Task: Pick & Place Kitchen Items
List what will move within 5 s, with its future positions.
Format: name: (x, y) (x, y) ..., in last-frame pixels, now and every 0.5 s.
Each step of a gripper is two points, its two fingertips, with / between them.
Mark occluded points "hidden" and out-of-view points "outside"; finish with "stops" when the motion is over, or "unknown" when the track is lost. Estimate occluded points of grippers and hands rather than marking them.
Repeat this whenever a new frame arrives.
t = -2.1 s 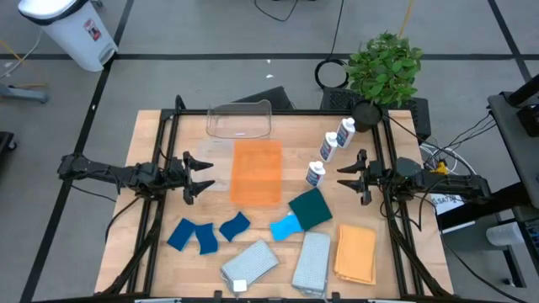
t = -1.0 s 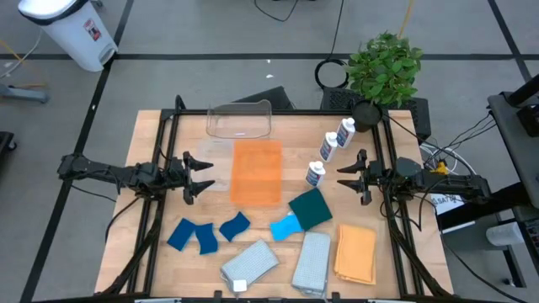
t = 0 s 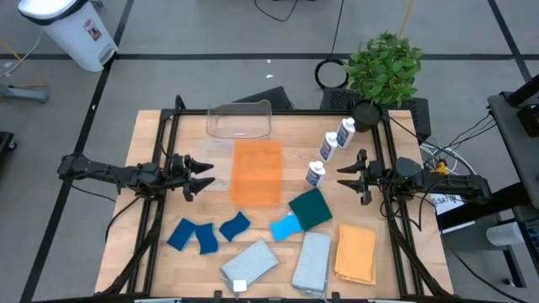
blue rectangular sponge: (182, 234) (182, 234) (182, 234) (182, 234) (181, 234) (179, 234) (177, 234) (196, 197) (209, 165) (211, 141) (207, 149)
robot's left gripper: (214, 167)/(215, 179) (198, 186)/(202, 197) (178, 215)/(190, 225) (171, 225)/(183, 236) (175, 225)/(187, 236) (177, 230)/(185, 241) (180, 235)/(181, 235) (210, 202)/(210, 203) (219, 158)/(219, 158) (217, 139)/(218, 139) (211, 151)/(213, 152)

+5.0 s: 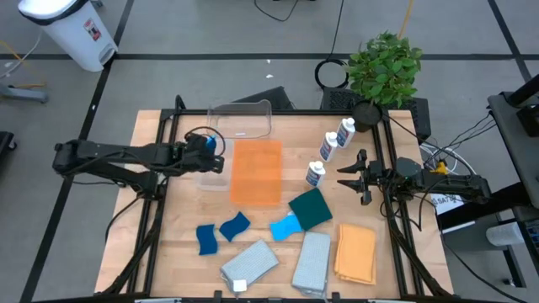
blue rectangular sponge: (207, 149) (210, 164) (215, 167) (217, 165) (218, 162) stops
robot's left gripper: (211, 151)/(213, 152) (214, 162)/(215, 162) (220, 168)/(221, 168) (219, 166)/(223, 168) (213, 159)/(224, 165) (204, 157)/(216, 161) (202, 156)/(215, 161) (222, 182)/(230, 191) (237, 224)/(238, 240) (233, 225)/(235, 241) (228, 219)/(232, 234)

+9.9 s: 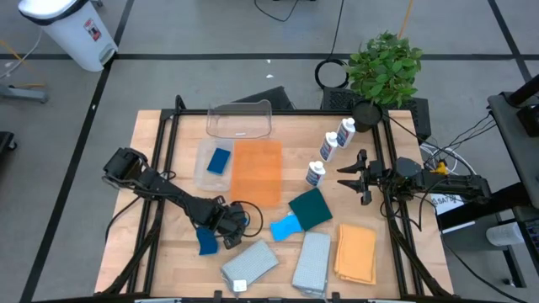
blue wavy sponge: (234, 226) (234, 226) (233, 225) (232, 224) (229, 223) (223, 221) (221, 214) (219, 206) (216, 191) (212, 167) (209, 152)
robot's left gripper: (231, 219)/(235, 228) (231, 219)/(235, 228) (231, 219)/(234, 228) (231, 221)/(234, 230) (231, 220)/(232, 230) (226, 218)/(227, 230) (224, 209)/(226, 221) (227, 210)/(228, 222) (218, 185)/(220, 196) (213, 158)/(219, 166) (210, 148)/(217, 155)

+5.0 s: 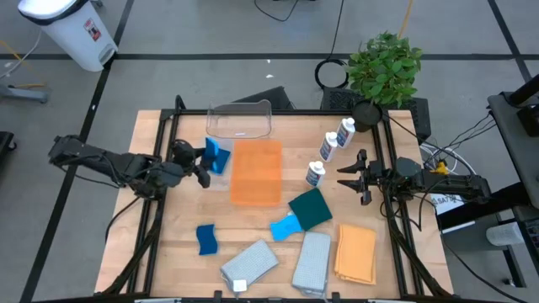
blue wavy sponge: (209, 152) (213, 151) (212, 153) (214, 156) (215, 159) hidden hidden hidden hidden (216, 164) hidden
robot's left gripper: (210, 148)/(217, 155) (213, 147)/(221, 153) (211, 151)/(219, 156) (213, 156)/(220, 161) (216, 158)/(223, 162) (216, 159)/(224, 164) (217, 160)/(225, 165) (217, 161)/(226, 166) (215, 160)/(229, 168) (216, 156)/(229, 165) (225, 169)/(236, 180)

